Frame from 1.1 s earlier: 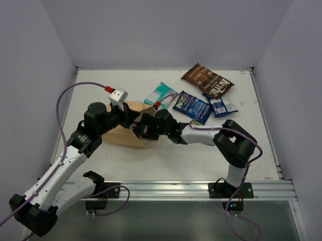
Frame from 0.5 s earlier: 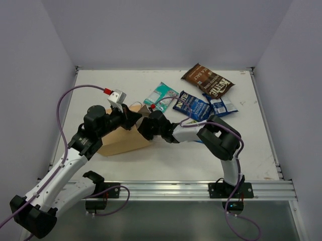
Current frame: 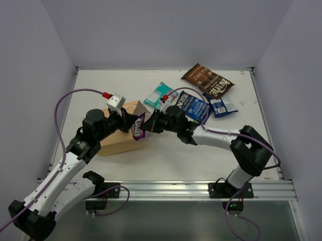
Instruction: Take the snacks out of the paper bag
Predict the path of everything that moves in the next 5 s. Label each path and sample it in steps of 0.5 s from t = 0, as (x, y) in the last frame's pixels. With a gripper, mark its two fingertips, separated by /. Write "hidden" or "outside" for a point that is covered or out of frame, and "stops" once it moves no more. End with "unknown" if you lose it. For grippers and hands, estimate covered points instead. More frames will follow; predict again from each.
brown paper bag: (122, 129) (116, 128) (110, 128) (121, 128) (135, 127) (146, 135) (136, 122) (125, 105) (118, 102) (114, 102) (112, 102)
purple Fox's candy bag: (137, 127) (158, 120) (163, 110) (179, 131) (179, 133) (179, 133) (181, 131) stops
robot's left gripper: (137, 116)/(137, 116) (133, 118)/(133, 118) (127, 117)/(127, 117) (125, 115)/(125, 115) (140, 112)/(140, 112) (136, 104)/(136, 104) (113, 97)/(113, 97) (99, 91)/(99, 91) (96, 83)/(96, 83) (93, 87)/(100, 87) (86, 89)/(103, 87)
robot's right gripper: (140, 127)/(140, 127) (161, 118)/(161, 118) (170, 108)/(170, 108) (179, 140)/(190, 141) (187, 118)/(200, 114) (189, 119)/(202, 114) (190, 121)/(204, 115) (191, 121)/(205, 116) (192, 120)/(206, 114) (192, 118)/(207, 112) (193, 115)/(207, 109)

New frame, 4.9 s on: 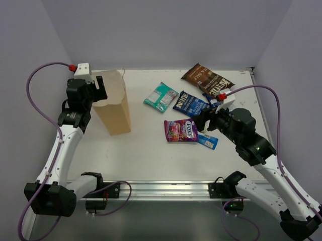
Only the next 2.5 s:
robot's left gripper: (86, 89)/(103, 87) (83, 92)/(103, 90) (84, 96)/(104, 95) (72, 94)/(94, 91) (41, 78)/(70, 73) (38, 79)/(67, 74)
robot's right gripper: (193, 116)/(207, 110) (193, 115)/(208, 109) (196, 113)/(211, 108) (222, 92)/(247, 89) (276, 91)/(309, 93) (289, 95)/outside

